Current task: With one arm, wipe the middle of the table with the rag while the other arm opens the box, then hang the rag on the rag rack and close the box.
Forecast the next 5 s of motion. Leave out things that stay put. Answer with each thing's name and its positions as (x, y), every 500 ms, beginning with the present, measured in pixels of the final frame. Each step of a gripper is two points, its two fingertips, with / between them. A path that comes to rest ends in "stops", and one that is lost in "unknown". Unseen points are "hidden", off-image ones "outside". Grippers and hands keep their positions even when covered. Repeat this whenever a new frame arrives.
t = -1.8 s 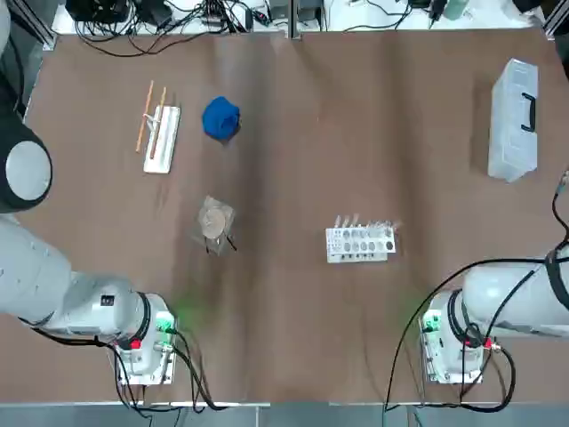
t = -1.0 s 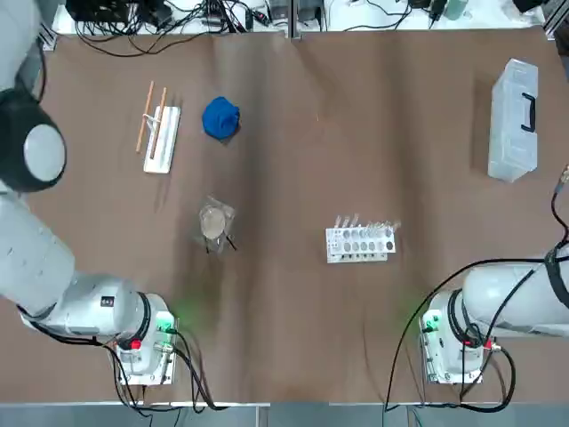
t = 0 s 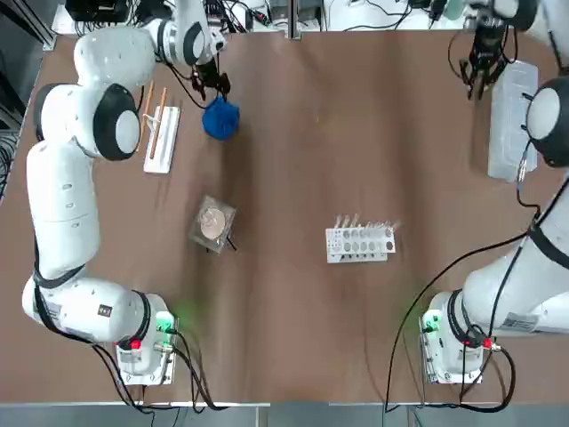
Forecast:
blue rag: (220, 118) (221, 125) (234, 125) (257, 109) (291, 96) (319, 94) (331, 107) (329, 114) (328, 115) (324, 110) (322, 108)
clear plastic box with black handle: (514, 120) (514, 120) (514, 120) (514, 120) (514, 120) (515, 120) (522, 119) (531, 123) stops
left gripper: (204, 100)/(226, 101) (212, 120)/(229, 122) (233, 117)/(239, 117) (257, 101)/(264, 99) (289, 89)/(295, 83) (316, 88)/(321, 81) (327, 101)/(333, 93) (325, 108)/(332, 100) (325, 109)/(330, 101) (320, 105)/(325, 97) (317, 103)/(322, 95)
right gripper: (469, 99)/(479, 100) (484, 117)/(487, 119) (490, 117)/(493, 118) (493, 118)/(497, 119) (499, 116)/(502, 117) (513, 111)/(517, 112) (542, 110)/(546, 111) (562, 125)/(565, 126) (549, 109)/(562, 110) (522, 83)/(541, 80) (499, 44)/(522, 45)

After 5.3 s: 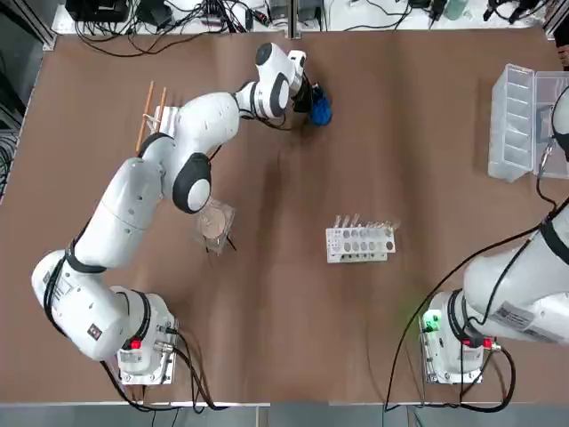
blue rag: (320, 107) (326, 115) (322, 109) (305, 101) (258, 101) (212, 106) (194, 102) (176, 98) (163, 98) (152, 101) (152, 101)
left gripper: (315, 102)/(320, 94) (323, 109)/(328, 101) (318, 102)/(324, 95) (302, 93)/(308, 88) (256, 91)/(263, 86) (209, 96)/(216, 92) (190, 93)/(197, 89) (171, 89)/(178, 86) (157, 90)/(164, 87) (145, 93)/(152, 91) (135, 97)/(157, 94)

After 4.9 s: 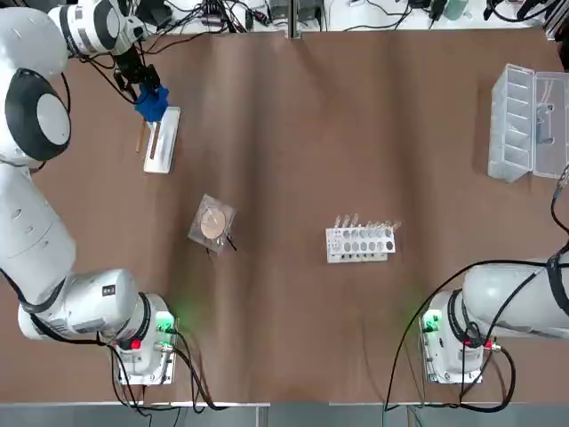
clear plastic box with black handle: (532, 123) (532, 123) (532, 123) (532, 123) (532, 123) (532, 123) (532, 123) (532, 123) (525, 120) (516, 119) (515, 119)
left gripper: (136, 100)/(157, 96) (130, 89)/(154, 85) (98, 36)/(127, 31) outside outside outside outside outside outside outside outside
right gripper: (485, 19)/(519, 19) (485, 19)/(519, 19) (512, 29)/(533, 32) outside outside outside outside outside outside (533, 95)/(534, 99) (523, 90)/(525, 94)

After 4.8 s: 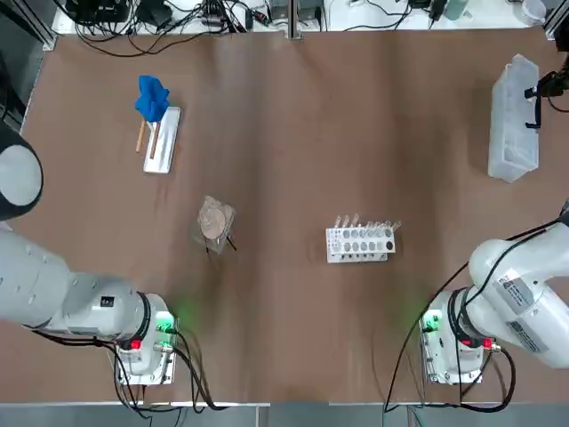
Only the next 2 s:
right gripper: (525, 93)/(526, 96) (520, 87)/(522, 91) (517, 84)/(520, 87) outside outside

